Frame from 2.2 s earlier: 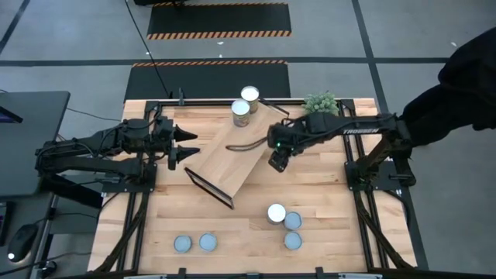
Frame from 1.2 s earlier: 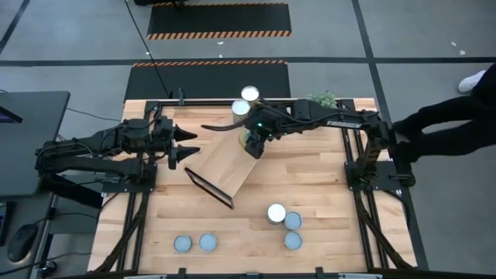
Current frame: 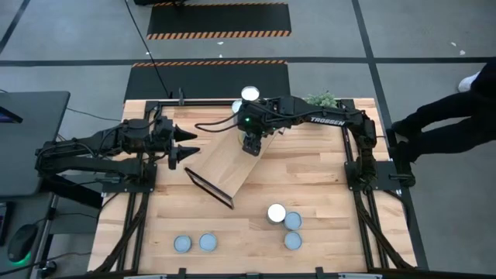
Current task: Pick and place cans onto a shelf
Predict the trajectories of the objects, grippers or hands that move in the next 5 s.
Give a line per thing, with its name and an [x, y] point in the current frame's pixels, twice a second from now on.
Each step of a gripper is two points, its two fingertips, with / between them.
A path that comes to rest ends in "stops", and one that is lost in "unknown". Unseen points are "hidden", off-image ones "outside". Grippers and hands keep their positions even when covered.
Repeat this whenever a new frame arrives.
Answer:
robot's right gripper: [246, 142]/[252, 127] [254, 148]/[259, 133] [251, 148]/[256, 131] [244, 144]/[251, 126] [242, 132]/[249, 114] [259, 141]/[264, 122] [263, 142]/[268, 123] [264, 149]/[271, 130] [262, 154]/[269, 137] [258, 151]/[263, 141] [249, 142]/[255, 134]

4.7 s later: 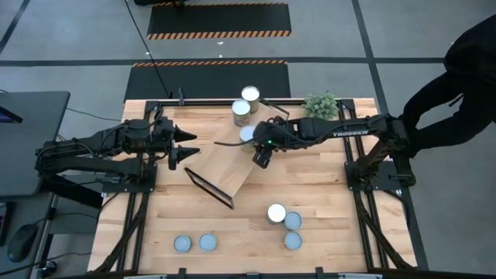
can with yellow-green label: [248, 139] [242, 133] [241, 132] [241, 132] [236, 131] [232, 130] stops
robot's left gripper: [197, 137]/[200, 149] [197, 137]/[200, 149] [197, 137]/[200, 149] [197, 137]/[200, 149] [197, 137]/[200, 149] [199, 133]/[204, 145] [210, 134]/[216, 146] [209, 132]/[215, 145] [210, 133]/[216, 146] stops
robot's right gripper: [255, 147]/[260, 138] [248, 138]/[253, 131] [248, 147]/[253, 138] [248, 145]/[252, 137] [240, 137]/[246, 130] [238, 135]/[243, 127] [238, 129]/[244, 121] [243, 136]/[248, 128] [257, 184]/[257, 172] [267, 209]/[266, 187] [268, 223]/[264, 202]

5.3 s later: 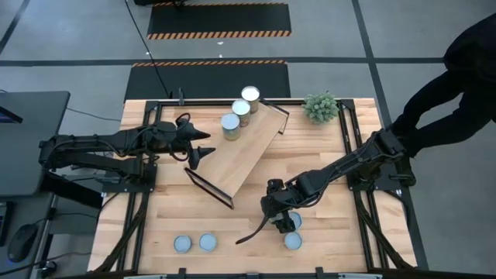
can with silver lid: hidden hidden hidden hidden hidden [243, 159] [237, 158] [231, 157] [237, 155] stops
robot's left gripper: [211, 136]/[216, 149] [211, 136]/[216, 149] [211, 136]/[215, 149] [209, 135]/[213, 148] [208, 140]/[210, 152] [202, 132]/[204, 145] stops
robot's right gripper: [273, 223]/[269, 202] [278, 223]/[273, 202] [274, 212]/[272, 196] [268, 191]/[268, 174] [255, 173]/[257, 155] [242, 160]/[246, 143] [230, 150]/[235, 133] [225, 161]/[229, 144] [238, 161]/[242, 145] [234, 161]/[237, 142] [232, 158]/[237, 139]

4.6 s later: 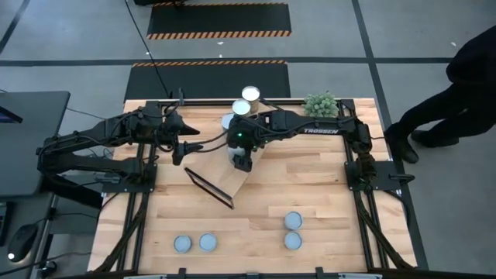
can with silver lid: [237, 154] [237, 153] [237, 153] [237, 153] [232, 154] [226, 156] [222, 156] [222, 153] [222, 151] stops
robot's left gripper: [200, 133]/[203, 147] [200, 133]/[203, 147] [200, 133]/[203, 147] [200, 133]/[203, 147] [200, 134]/[203, 147] [205, 141]/[208, 154] [208, 150]/[209, 163] [209, 144]/[213, 158] [207, 131]/[213, 145] [206, 138]/[210, 152] [207, 135]/[212, 149]
robot's right gripper: [233, 160]/[237, 142] [230, 157]/[235, 139] [226, 156]/[232, 137] [255, 141]/[260, 122] [246, 153]/[253, 136] [235, 160]/[244, 144] [235, 161]/[241, 143] [232, 164]/[239, 147] [225, 159]/[235, 143] [234, 161]/[242, 144] [230, 157]/[239, 140]

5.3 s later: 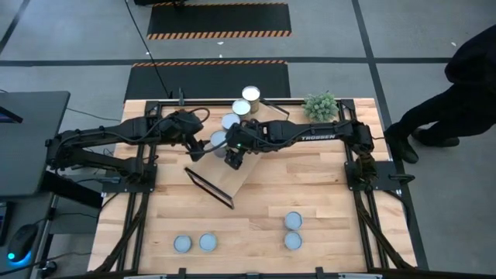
can with silver lid: [292, 221] [292, 221] [292, 221] [292, 221] [292, 221] [292, 221] [293, 222] [294, 223] [296, 223] [301, 220] [307, 217]
robot's left gripper: [204, 128]/[210, 141] [202, 130]/[208, 143] [205, 131]/[211, 145] [204, 127]/[211, 141] [202, 132]/[207, 146] [198, 129]/[202, 144] stops
robot's right gripper: [228, 151]/[238, 136] [233, 150]/[244, 135] [230, 145]/[242, 131] [229, 146]/[240, 132] [236, 163]/[242, 145] [251, 198]/[251, 179] [270, 216]/[279, 201] [280, 225]/[293, 213] [285, 225]/[296, 210] [293, 227]/[303, 210] [301, 225]/[310, 206]

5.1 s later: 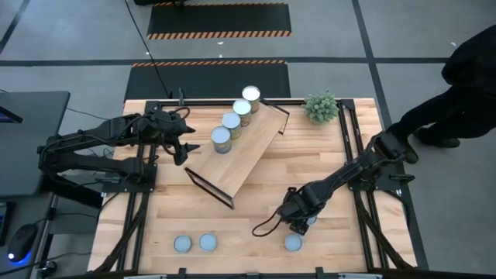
can with silver lid: [308, 216] hidden hidden hidden [289, 133] [276, 121] [269, 119] [267, 116] stops
robot's right gripper: [302, 225]/[311, 207] [307, 227]/[317, 210] [304, 216]/[311, 204] [297, 177]/[303, 164] [292, 143]/[294, 129] [281, 129]/[278, 114] [275, 128]/[271, 112] [273, 125]/[269, 107] [274, 119]/[271, 99] [274, 115]/[275, 94] [265, 142]/[268, 121]

